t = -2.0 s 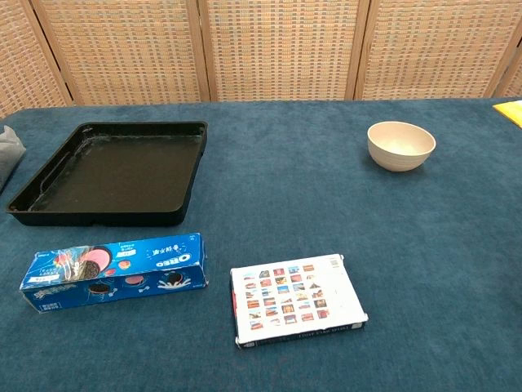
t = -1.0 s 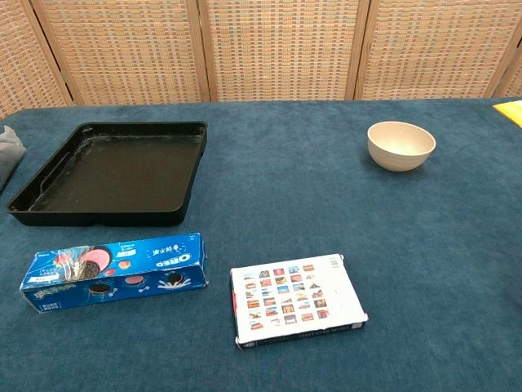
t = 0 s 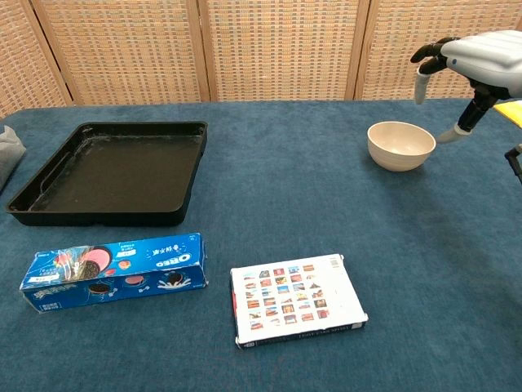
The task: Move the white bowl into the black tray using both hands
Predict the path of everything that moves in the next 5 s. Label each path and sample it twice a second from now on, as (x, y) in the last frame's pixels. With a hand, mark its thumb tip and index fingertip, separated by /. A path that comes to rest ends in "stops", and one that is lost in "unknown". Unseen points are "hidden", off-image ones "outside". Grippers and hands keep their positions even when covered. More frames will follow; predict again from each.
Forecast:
white bowl: (401, 146) (401, 146) (401, 146) (401, 146) (399, 145) (388, 140) (355, 121) (287, 135) (267, 155) (258, 161) (257, 161)
right robot hand: (437, 140)/(419, 102) (418, 144)/(410, 122) (411, 162)/(406, 140) (406, 162)/(403, 144) (400, 164)/(401, 150) (393, 158)/(396, 146) (359, 147)/(361, 134) (293, 162)/(294, 149) (271, 179)/(272, 166) (273, 185)/(248, 139) outside

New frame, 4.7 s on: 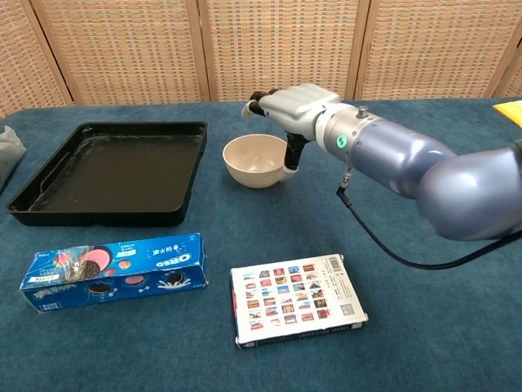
white bowl: (257, 161) (257, 161) (257, 161) (257, 161) (257, 161) (257, 161) (257, 161) (257, 161) (258, 160) (258, 152) (234, 129)
left robot hand: outside outside outside outside (51, 131)/(65, 94) (150, 146)/(166, 116) (208, 174)/(219, 149) (227, 182)/(236, 160) (240, 182)/(246, 165) (241, 176)/(244, 165) (216, 156)/(218, 146)

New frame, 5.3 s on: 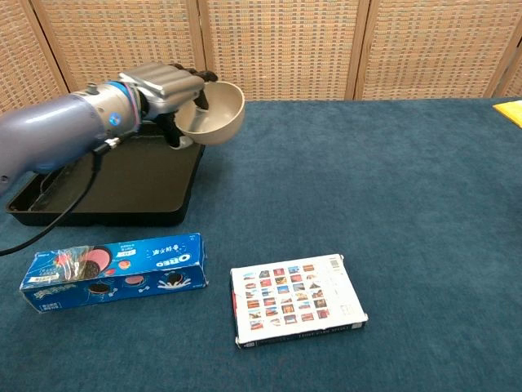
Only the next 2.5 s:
white bowl: (209, 113) (134, 139) (133, 157) stops
left robot hand: (192, 141)/(193, 131) (117, 164)/(121, 152) (115, 173)/(124, 154) (100, 164)/(124, 106) (24, 137)/(41, 27) outside

